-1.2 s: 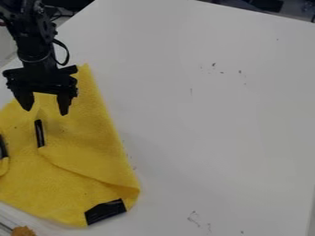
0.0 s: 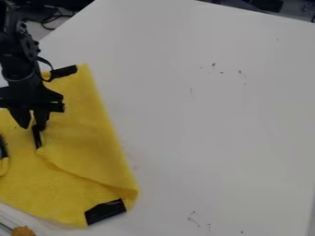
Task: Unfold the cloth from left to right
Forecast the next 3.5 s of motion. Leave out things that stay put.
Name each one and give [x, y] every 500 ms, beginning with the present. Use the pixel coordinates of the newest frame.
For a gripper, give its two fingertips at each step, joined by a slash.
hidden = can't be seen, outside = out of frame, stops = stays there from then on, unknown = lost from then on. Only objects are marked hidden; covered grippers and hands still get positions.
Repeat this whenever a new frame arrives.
yellow cloth with black tape: [62, 154] [61, 154] [60, 153] [60, 152] [71, 146] [77, 142] [79, 143] [79, 144]
black robot gripper: [26, 129]/[41, 130] [30, 127]/[37, 128] [42, 103]/[49, 104] [86, 89]/[91, 90] [124, 78]/[129, 80] [146, 76]/[151, 77] [146, 74]/[163, 79] [143, 72]/[172, 81]

